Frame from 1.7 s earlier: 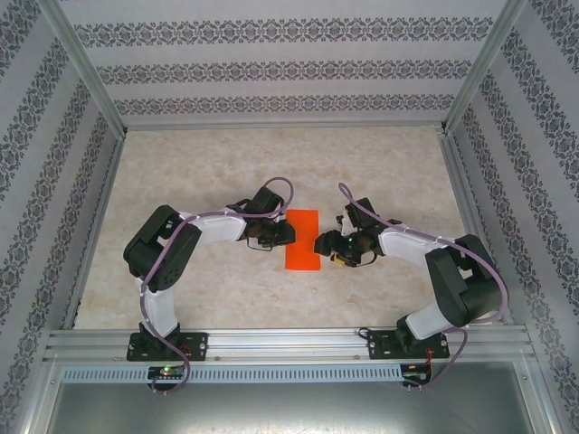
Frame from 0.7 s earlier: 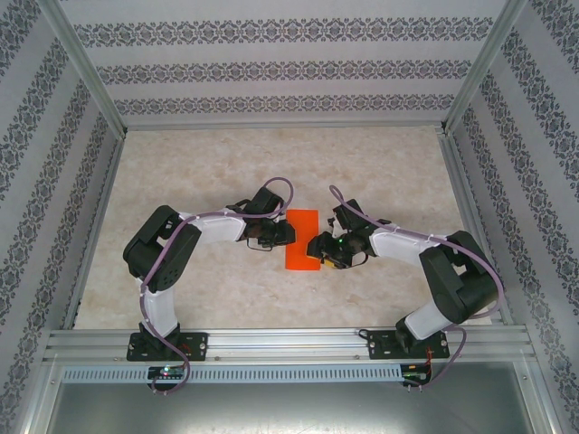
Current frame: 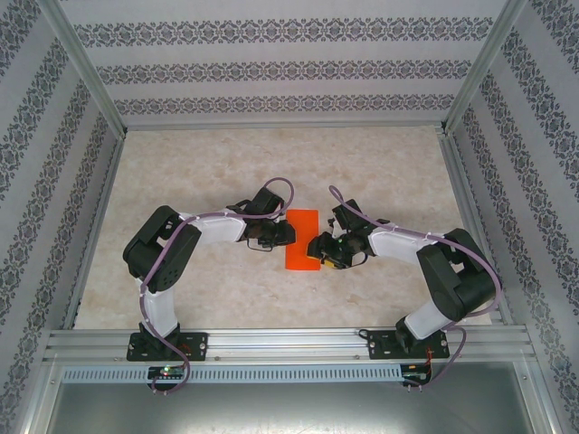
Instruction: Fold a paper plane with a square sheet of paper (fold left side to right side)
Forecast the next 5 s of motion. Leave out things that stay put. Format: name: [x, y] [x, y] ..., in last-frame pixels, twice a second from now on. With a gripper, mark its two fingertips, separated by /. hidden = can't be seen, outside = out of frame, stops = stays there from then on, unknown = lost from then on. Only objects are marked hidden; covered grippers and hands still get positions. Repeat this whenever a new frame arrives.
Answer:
robot's left gripper: [288, 242]/[293, 241] [288, 242]/[293, 241] [283, 234]/[297, 233] [262, 236]/[280, 239] [289, 256]/[307, 270] [297, 251]/[318, 267] [302, 261]/[309, 266] [304, 262]/[305, 262] [296, 253]/[297, 254] [289, 249]/[290, 249] [287, 249]/[287, 249]
robot's right gripper: [308, 256]/[321, 263] [305, 252]/[317, 259] [303, 251]/[314, 258] [300, 239]/[310, 246] [293, 217]/[303, 225] [293, 219]/[303, 227] [293, 219]/[303, 227] [294, 220]/[305, 227] [310, 198]/[325, 207] [319, 249]/[319, 249] [315, 266]/[315, 266]

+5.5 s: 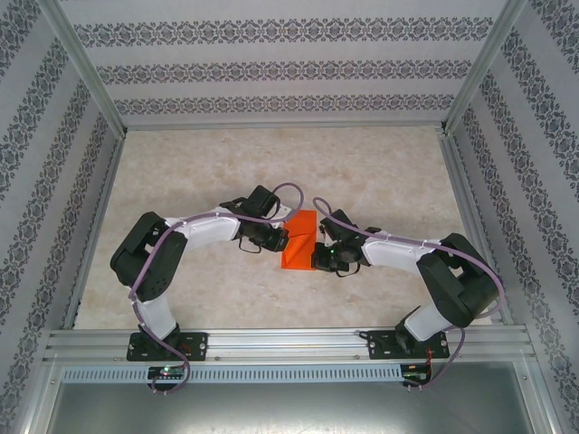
robot's right gripper: [315, 265]/[315, 265] [315, 265]/[315, 265] [315, 265]/[315, 265] [315, 265]/[315, 265] [315, 265]/[315, 265] [314, 265]/[314, 265] [314, 265]/[314, 265] [311, 250]/[311, 250] [294, 240]/[294, 240] [294, 242]/[294, 242] [297, 244]/[297, 244]

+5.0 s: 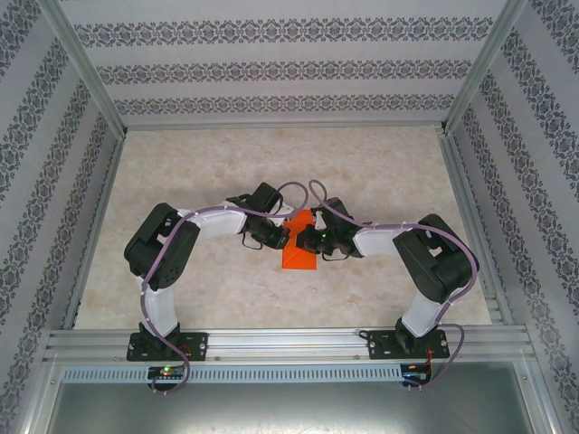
robot's left gripper: [285, 244]/[285, 244] [285, 244]/[285, 244] [281, 235]/[286, 238] [287, 253]/[290, 255] [292, 265]/[294, 265] [291, 263]/[293, 263] [289, 263]/[291, 263] [288, 265]/[290, 265] [284, 271]/[285, 271] [290, 259]/[291, 259] [286, 269]/[287, 268]

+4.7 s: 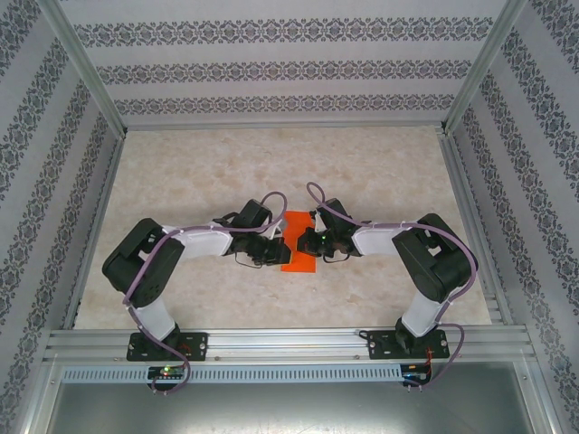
robot's left gripper: [289, 262]/[291, 262] [287, 269]/[288, 269] [288, 269]/[288, 269] [288, 269]/[288, 269] [288, 268]/[289, 268] [288, 268]/[289, 268] [289, 267]/[289, 267] [289, 266]/[289, 266] [284, 265]/[289, 265] [280, 245]/[290, 245] [292, 241]/[295, 241]
robot's right gripper: [299, 248]/[299, 248] [303, 250]/[303, 250] [296, 257]/[296, 257] [292, 257]/[292, 257] [294, 257]/[294, 257] [302, 248]/[302, 248] [310, 242]/[310, 242] [316, 236]/[316, 236] [328, 221]/[335, 224] [333, 225]/[350, 236] [334, 224]/[350, 233]

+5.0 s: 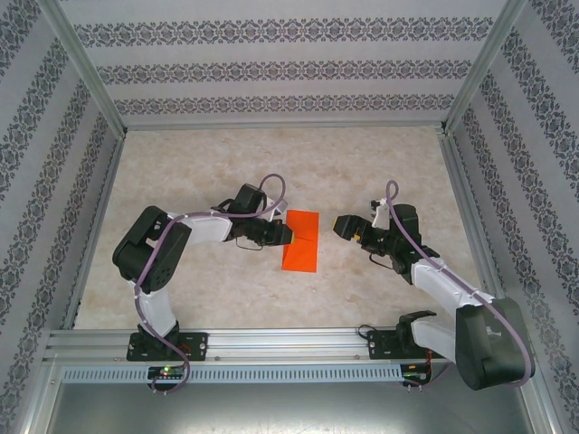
orange folded paper: [301, 241] [301, 240] [301, 239] [300, 235] [309, 169] [298, 158] [289, 152] [291, 153] [291, 161] [283, 182] [270, 212]
robot's left gripper: [292, 241]/[294, 241] [288, 237]/[289, 237] [286, 238]/[287, 238] [271, 227]/[281, 226] [254, 199]/[267, 195] [275, 176]/[278, 179] [284, 183]/[286, 186] [284, 183]/[285, 184] [284, 185]/[284, 185] [281, 211]/[281, 212] [250, 239]/[250, 239]
robot's right gripper: [334, 224]/[350, 233] [316, 234]/[333, 243] [298, 236]/[309, 243] [302, 233]/[302, 233] [315, 174]/[315, 174] [299, 163]/[299, 163] [296, 162]/[296, 162] [298, 162]/[298, 162] [300, 170]/[302, 168] [349, 186]/[374, 188] [389, 204]/[425, 211]

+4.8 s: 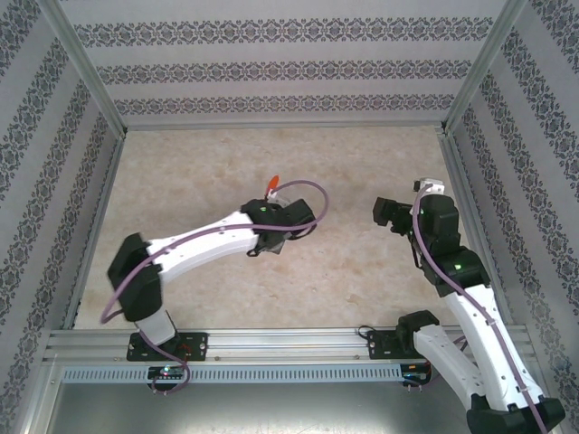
orange folded paper: [271, 206] [269, 221] [266, 237] stops
robot's left gripper: [259, 232]/[260, 232] [255, 251]/[256, 251] [271, 256]/[277, 260] [286, 248]/[304, 253] [247, 233]/[267, 229] [235, 242]/[252, 234] [238, 248]/[255, 240] [247, 247]/[259, 241] [250, 248]/[260, 243] [254, 246]/[257, 245] [256, 243]/[257, 243]
robot's right gripper: [383, 201]/[417, 207] [391, 209]/[427, 215] [388, 212]/[424, 218] [373, 215]/[407, 219] [325, 215]/[335, 217] [276, 214]/[283, 215] [279, 222]/[286, 223] [278, 221]/[285, 221] [278, 221]/[284, 221] [277, 221]/[284, 221] [276, 215]/[289, 215]

